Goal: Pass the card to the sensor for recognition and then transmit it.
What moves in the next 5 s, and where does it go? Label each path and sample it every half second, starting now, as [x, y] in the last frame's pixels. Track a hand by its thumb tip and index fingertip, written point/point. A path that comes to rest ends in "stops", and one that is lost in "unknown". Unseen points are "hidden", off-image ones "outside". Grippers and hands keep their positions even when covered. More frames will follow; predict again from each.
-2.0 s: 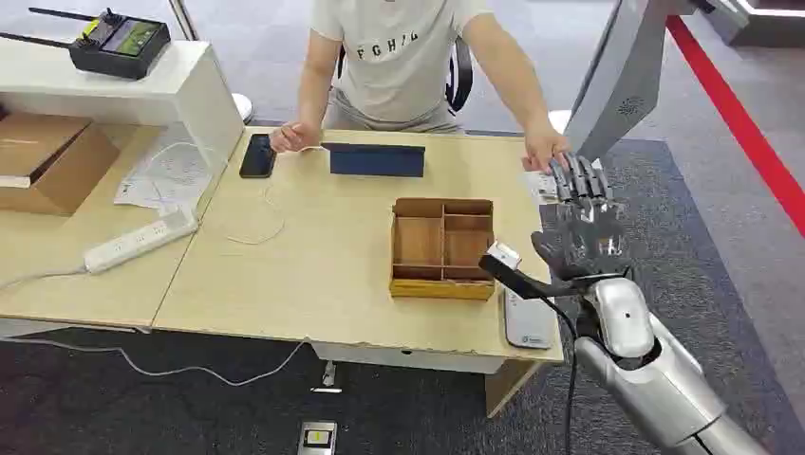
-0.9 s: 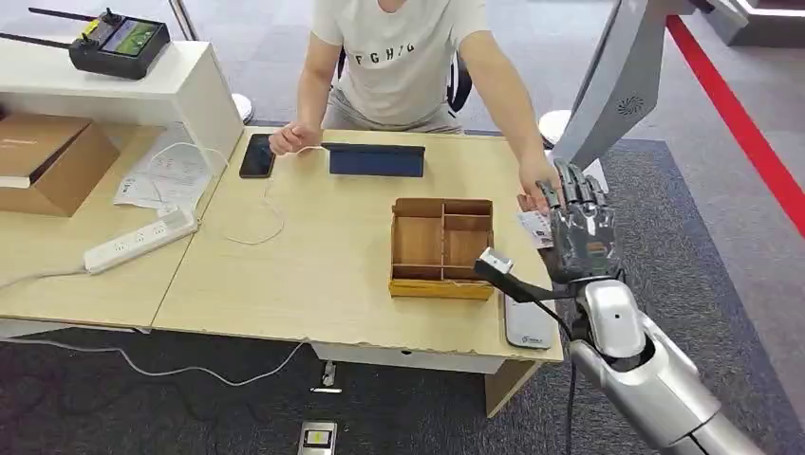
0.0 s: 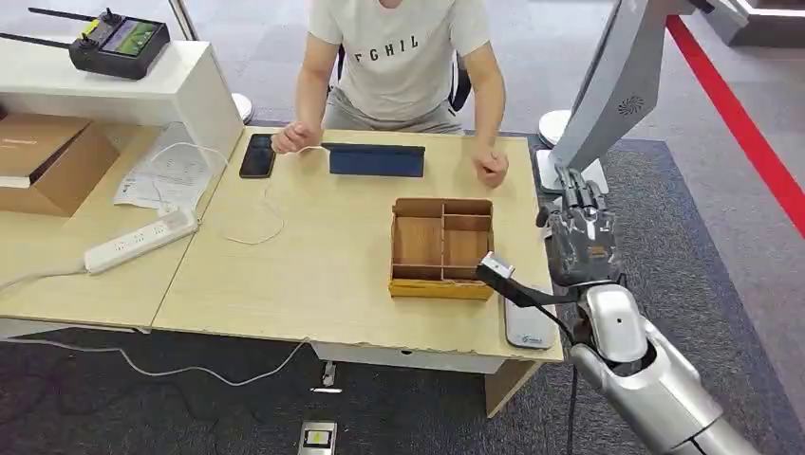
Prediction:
white printed card: [555, 230] [555, 253] hidden hidden hidden hidden hidden hidden hidden [538, 247] [512, 224]
robot hand: [540, 221]/[558, 168] [543, 253]/[558, 200] [545, 280]/[559, 230] [532, 290]/[543, 241] [524, 293]/[536, 246] [527, 300]/[541, 254] [527, 310]/[545, 265] [525, 311]/[544, 266] [525, 285]/[541, 235] [525, 241]/[538, 183] [499, 216]/[505, 155]
human hand on the left: [288, 132]/[279, 147] [335, 117]/[339, 129] [346, 124]/[352, 140] [342, 120]/[350, 139] [343, 120]/[349, 139] [346, 122]/[349, 140] [344, 125]/[351, 141] [343, 124]/[348, 140] [345, 125]/[351, 142] [348, 126]/[357, 143] [346, 125]/[350, 138]
human hand on the right: [479, 172]/[489, 180] [458, 170]/[467, 182] stops

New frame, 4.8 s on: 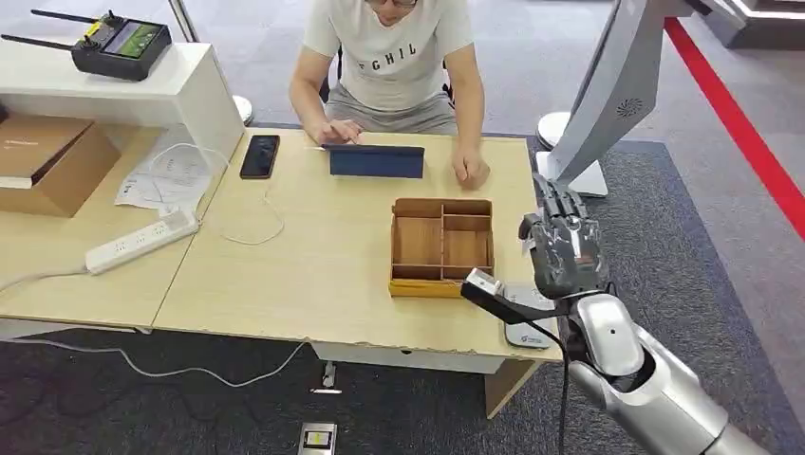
white printed card: [536, 243] [477, 196] hidden hidden hidden hidden hidden hidden [454, 153] hidden [463, 146]
robot hand: [523, 235]/[535, 175] [462, 187]/[462, 126] [434, 165]/[434, 107] [440, 173]/[441, 117] [445, 182]/[448, 127] [434, 186]/[441, 125] [419, 188]/[432, 119] [443, 207]/[467, 134] [512, 250]/[550, 177] [512, 297]/[546, 214] [444, 319]/[478, 240]
human hand on the left: [351, 129]/[358, 142] [338, 118]/[338, 132] [327, 118]/[323, 132] [325, 117]/[319, 130] [322, 116]/[314, 129] [322, 115]/[313, 128] [321, 115]/[312, 127] [319, 114]/[311, 127] [315, 114]/[308, 128] [311, 115]/[302, 128] [319, 115]/[312, 128]
human hand on the right: [454, 168]/[464, 182] [454, 168]/[464, 182] [453, 167]/[463, 181] [442, 169]/[454, 178] [431, 171]/[446, 174] [435, 160]/[449, 165] [443, 147]/[454, 156] [445, 140]/[455, 149] [441, 142]/[449, 153] [446, 146]/[448, 169] [447, 132]/[446, 160]

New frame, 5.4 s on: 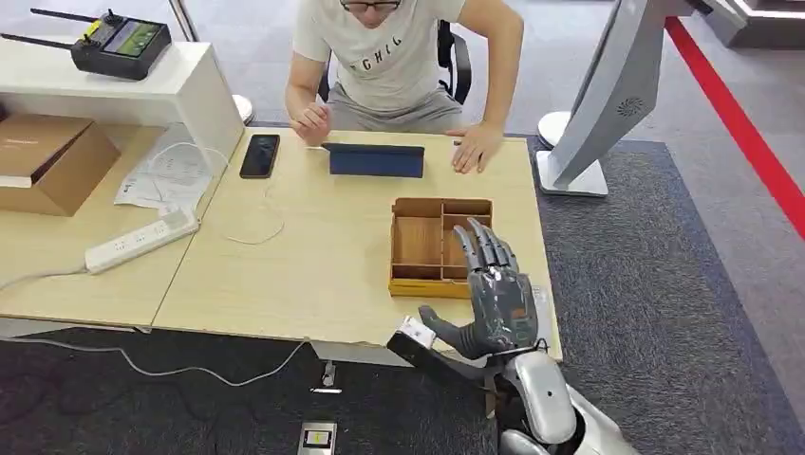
robot hand: [424, 309]/[457, 227] [440, 307]/[449, 230] [452, 299]/[454, 223] [469, 292]/[470, 220] [478, 299]/[477, 229] [468, 307]/[468, 237] stops
human hand on the left: [326, 114]/[322, 129] [330, 114]/[331, 128] [341, 120]/[346, 137] [343, 124]/[350, 142] [342, 122]/[349, 141] [335, 118]/[339, 135] stops

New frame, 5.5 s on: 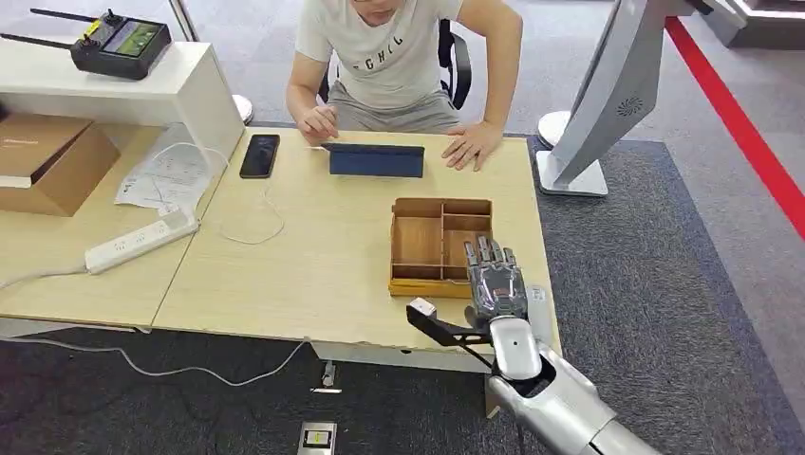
wooden organizer box: [441, 248] [441, 248] [442, 252] [443, 260] [445, 263] [447, 266] stops
robot hand: [469, 310]/[468, 243] [470, 313]/[465, 245] [465, 305]/[469, 244] [457, 292]/[475, 243] [456, 293]/[474, 243] [453, 296]/[472, 246] [452, 298]/[471, 248] [454, 299]/[473, 248] [468, 270]/[485, 220] [479, 243]/[493, 191] [469, 214]/[478, 149]
human hand on the left: [332, 118]/[337, 136] [331, 117]/[335, 134] [330, 117]/[334, 134] [330, 117]/[333, 134] [329, 117]/[332, 134] [328, 116]/[330, 133] [327, 116]/[328, 132] [327, 116]/[327, 131] [326, 116]/[326, 131] [322, 116]/[320, 130] [306, 115]/[297, 128]
human hand on the right: [447, 132]/[443, 156] [447, 132]/[443, 156] [447, 132]/[443, 156] [447, 132]/[443, 156] [447, 132]/[443, 156] [447, 132]/[443, 156] [447, 132]/[443, 156] [447, 132]/[443, 156] [447, 132]/[443, 156] [448, 130]/[446, 152] [446, 122]/[454, 134]

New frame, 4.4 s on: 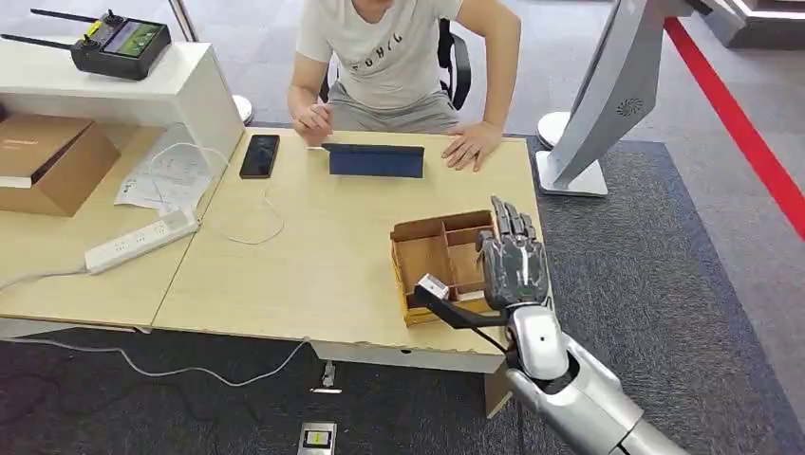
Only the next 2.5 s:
robot hand: [479, 246]/[494, 197] [478, 231]/[489, 167] [436, 162]/[439, 98] [417, 168]/[418, 110] [429, 172]/[434, 118] [477, 185]/[498, 118]
human hand on the left: [326, 116]/[326, 131] [307, 116]/[298, 128] stops
human hand on the right: [447, 132]/[443, 156] [453, 122]/[459, 134] [421, 129]/[435, 137] [409, 149]/[424, 153] [426, 141]/[438, 148] [449, 129]/[455, 141]

